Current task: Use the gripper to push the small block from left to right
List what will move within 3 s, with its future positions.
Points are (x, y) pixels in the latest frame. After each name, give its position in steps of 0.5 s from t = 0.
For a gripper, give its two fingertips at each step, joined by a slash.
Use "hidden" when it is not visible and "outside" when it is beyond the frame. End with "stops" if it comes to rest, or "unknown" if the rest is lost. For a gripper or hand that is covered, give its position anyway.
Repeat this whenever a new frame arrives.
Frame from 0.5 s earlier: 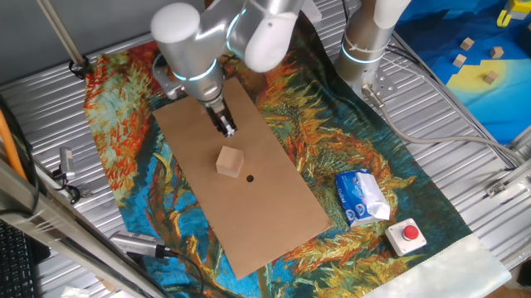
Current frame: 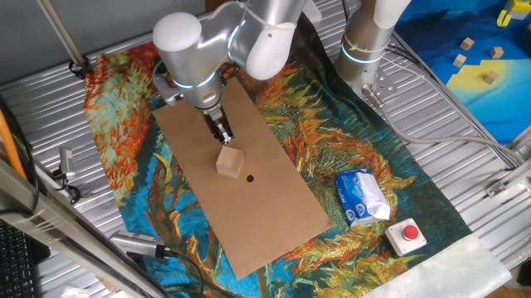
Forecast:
small wooden block: (230, 161) (232, 167) (238, 177) (247, 188) (253, 193) stops
robot gripper: (224, 143)/(230, 140) (225, 152)/(230, 149) (227, 167)/(233, 163) (232, 184)/(239, 181) (236, 190)/(243, 187) (239, 182)/(246, 179) (243, 176)/(250, 174)

